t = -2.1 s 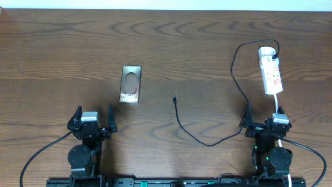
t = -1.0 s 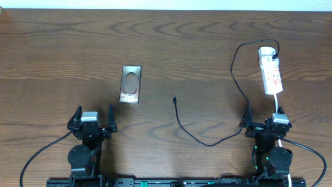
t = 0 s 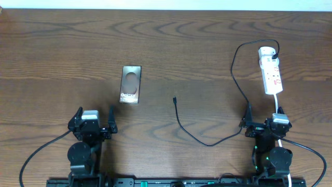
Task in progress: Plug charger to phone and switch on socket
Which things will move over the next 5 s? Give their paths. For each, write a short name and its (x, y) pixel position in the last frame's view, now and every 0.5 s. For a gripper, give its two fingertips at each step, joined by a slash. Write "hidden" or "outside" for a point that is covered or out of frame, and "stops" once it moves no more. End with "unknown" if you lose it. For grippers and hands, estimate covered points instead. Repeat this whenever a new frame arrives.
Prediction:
robot's left gripper: (83, 107)/(110, 107) (81, 90)/(109, 91) (80, 66)/(108, 67) (94, 59)/(118, 59) (102, 60)/(126, 60) (113, 75)/(135, 74) (119, 84)/(140, 83) stops

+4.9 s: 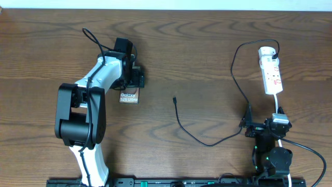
Galaxy S25 Ultra phone: (130, 85) (130, 85) (130, 85) (130, 85) (130, 85) (130, 85) (134, 84) (135, 84) (135, 84) (135, 82) (135, 78)
robot's left gripper: (121, 85)/(141, 85) (121, 84)/(141, 84) (121, 84)/(142, 84) (121, 84)/(142, 84) (121, 85)/(141, 86) (122, 85)/(140, 86) (127, 84)/(146, 86) (128, 84)/(146, 86) (128, 84)/(145, 86) (127, 79)/(145, 81) (127, 77)/(144, 78)

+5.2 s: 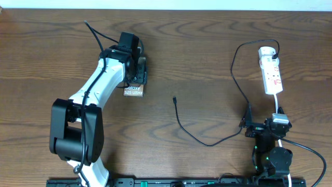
Galaxy S25 Ultra phone: (134, 77) (130, 74) (133, 72) (147, 71) (151, 71) (149, 71) (145, 71) (140, 72) stops
robot's left gripper: (127, 77)/(144, 78) (123, 76)/(139, 73) (132, 76)/(145, 66) (151, 80)/(158, 64) (157, 81)/(161, 62) (157, 81)/(161, 62) (145, 80)/(149, 63) (138, 80)/(143, 63) (136, 80)/(141, 63) stops
robot's right gripper: (249, 105)/(278, 108) (249, 105)/(278, 108) (249, 105)/(278, 108) (249, 105)/(278, 108) (249, 105)/(278, 108) (249, 105)/(278, 108) (249, 105)/(278, 108) (249, 105)/(278, 108) (249, 105)/(278, 108) (244, 104)/(271, 106) (239, 101)/(263, 101)

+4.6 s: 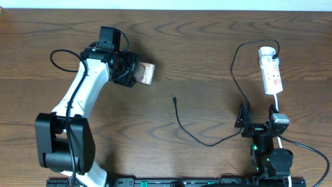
Galaxy S25 Ultra phone: (137, 72) (138, 71) (139, 71) (140, 71) (148, 70) (155, 70) (158, 71) (163, 73) (167, 75) (167, 76) (184, 63)
robot's left gripper: (135, 79)/(140, 62) (135, 79)/(140, 62) (135, 79)/(140, 62) (138, 79)/(143, 62) (146, 79)/(150, 61) (152, 77)/(157, 60) (155, 79)/(161, 62) (158, 80)/(165, 63) (162, 82)/(169, 65) (164, 76)/(168, 68) (159, 77)/(168, 63)
robot's right gripper: (243, 104)/(269, 105) (238, 98)/(263, 98) (223, 79)/(245, 75) (208, 66)/(222, 58) (202, 65)/(213, 65) (178, 67)/(190, 68) (166, 73)/(179, 73) (160, 75)/(171, 75) (162, 75)/(169, 74) (165, 76)/(165, 76) (185, 63)/(185, 63)

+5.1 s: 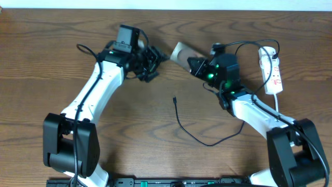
Galaxy S25 Ultra phone: (189, 59) (190, 46) (185, 42) (180, 45) (176, 44) (175, 41) (173, 41) (164, 41) (153, 40) (144, 40) (142, 43)
robot's left gripper: (160, 71)/(169, 57) (164, 53)/(172, 42) (165, 48)/(173, 38) (169, 44)/(174, 37) (166, 35)/(171, 28) (168, 28)/(169, 27) (168, 28)/(168, 27) (159, 27)/(160, 27) (144, 25)/(144, 24) (137, 26)/(137, 25) (137, 30)/(137, 29)
robot's right gripper: (189, 59)/(189, 59) (192, 46)/(192, 46) (187, 42)/(187, 42) (176, 47)/(175, 48) (176, 45)/(176, 46) (176, 43)/(176, 43) (173, 44)/(172, 48) (175, 39)/(175, 47) (195, 48)/(200, 56) (183, 76)/(191, 77) (172, 93)/(180, 93)

